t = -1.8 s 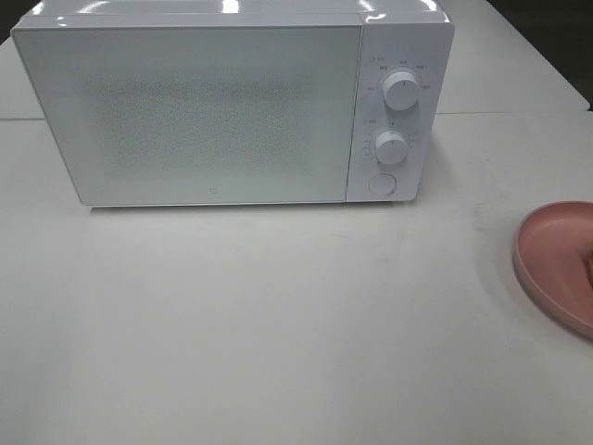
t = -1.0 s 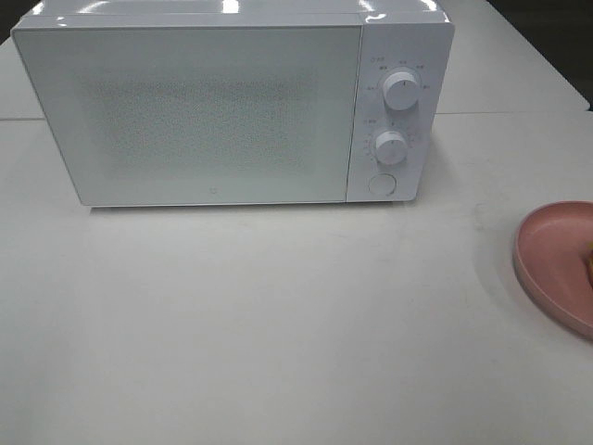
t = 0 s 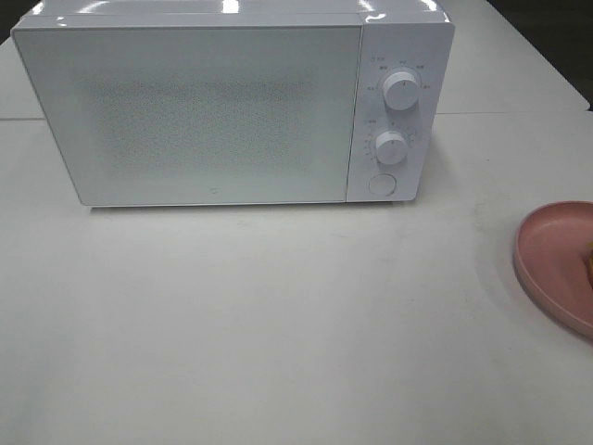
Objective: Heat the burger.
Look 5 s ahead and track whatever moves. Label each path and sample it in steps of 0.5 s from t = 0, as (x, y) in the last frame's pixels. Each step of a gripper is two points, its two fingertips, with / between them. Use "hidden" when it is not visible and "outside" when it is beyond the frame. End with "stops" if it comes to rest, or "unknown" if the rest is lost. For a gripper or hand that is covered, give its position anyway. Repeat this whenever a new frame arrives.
black robot gripper: outside outside (556, 119)/(560, 100) (508, 110)/(511, 93) (479, 135)/(483, 119) (419, 189)/(429, 163) (380, 225)/(394, 194) (369, 237)/(386, 208) (383, 197)/(402, 224) (398, 209)/(408, 229) (412, 222)/(415, 234)

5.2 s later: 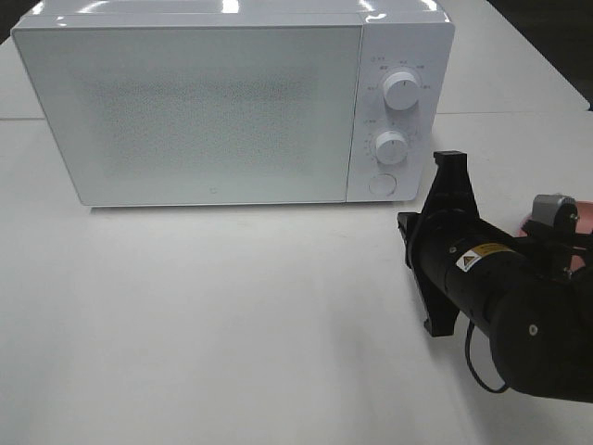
white microwave door: (197, 115) (197, 115) (197, 115) (197, 115) (197, 115) (197, 115) (191, 139) (154, 182) (141, 196) stops
black robot gripper: (403, 218)/(407, 230) (400, 200)/(403, 211) (394, 192)/(396, 202) (382, 186)/(384, 196) (381, 184)/(383, 193) (380, 183)/(382, 191) (378, 181)/(380, 189) (378, 181)/(380, 189) (380, 179)/(382, 188) (383, 177)/(385, 187) (382, 192)/(384, 203)

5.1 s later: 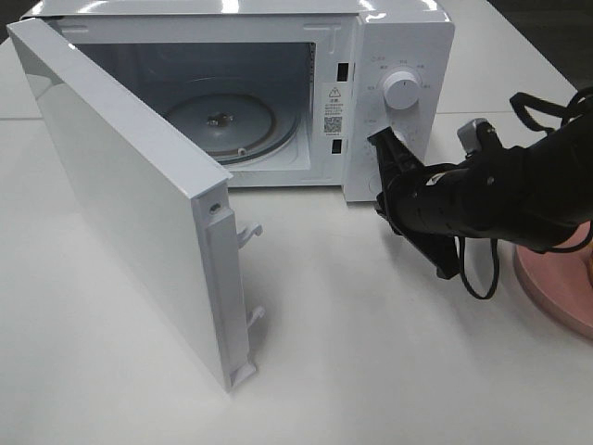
black robot gripper: (382, 197)/(384, 207) (363, 225)/(373, 223) (429, 257)/(440, 257) (504, 278)/(520, 274) (513, 285)/(550, 268) (497, 291)/(558, 273) (482, 297)/(566, 278) (474, 303)/(551, 284) (502, 297)/(543, 283) (517, 293)/(532, 281) (532, 302)/(543, 288)

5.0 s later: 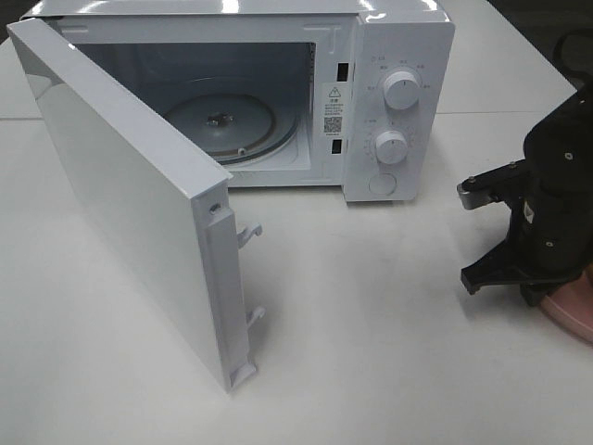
pink plate: (568, 273) (570, 274) (570, 273) (570, 274) (558, 273) (529, 273) (497, 270) (462, 265) (418, 257) (378, 248) (370, 246)
burger: (590, 265) (590, 265) hidden hidden hidden (550, 235) (530, 232) (486, 225) (431, 214) (385, 201) (369, 195)
black robot gripper: (532, 302)/(543, 288) (535, 303)/(547, 290) (542, 312)/(552, 297) (551, 328)/(557, 312) (547, 343)/(553, 324) (534, 344)/(538, 324) (516, 338)/(518, 319) (492, 331)/(493, 313) (461, 322)/(461, 303) (431, 309)/(432, 290) (432, 299)/(433, 281)

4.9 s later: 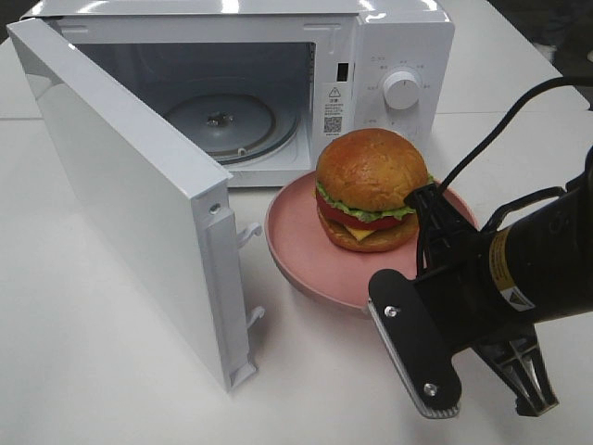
pink plate: (372, 242) (362, 263) (343, 253) (315, 215) (292, 194) (270, 179) (255, 167) (240, 152) (229, 141) (220, 129) (213, 121)
burger: (372, 191) (358, 212) (334, 201) (309, 164) (283, 145) (256, 133) (245, 124) (232, 113) (225, 105) (217, 96) (212, 89)
black robot gripper: (431, 297)/(432, 279) (435, 308)/(435, 290) (421, 294)/(422, 276) (387, 252)/(388, 236) (353, 228)/(354, 213) (322, 210)/(322, 196) (299, 194)/(300, 180) (276, 177)/(277, 163) (261, 164)/(262, 151) (249, 151)/(250, 139) (240, 143)/(241, 131)

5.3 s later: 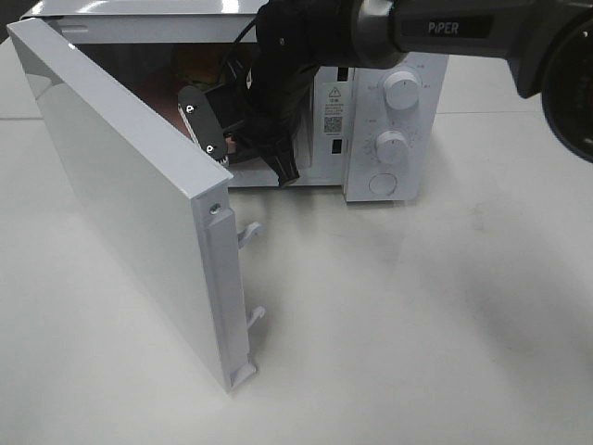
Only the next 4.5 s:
black robot gripper: (236, 140)/(237, 128) (234, 142)/(235, 130) (234, 145)/(235, 126) (239, 154)/(239, 113) (259, 177)/(252, 92) (278, 193)/(269, 83) (299, 212)/(291, 82) (328, 225)/(323, 89) (360, 242)/(360, 102) (413, 260)/(450, 168)

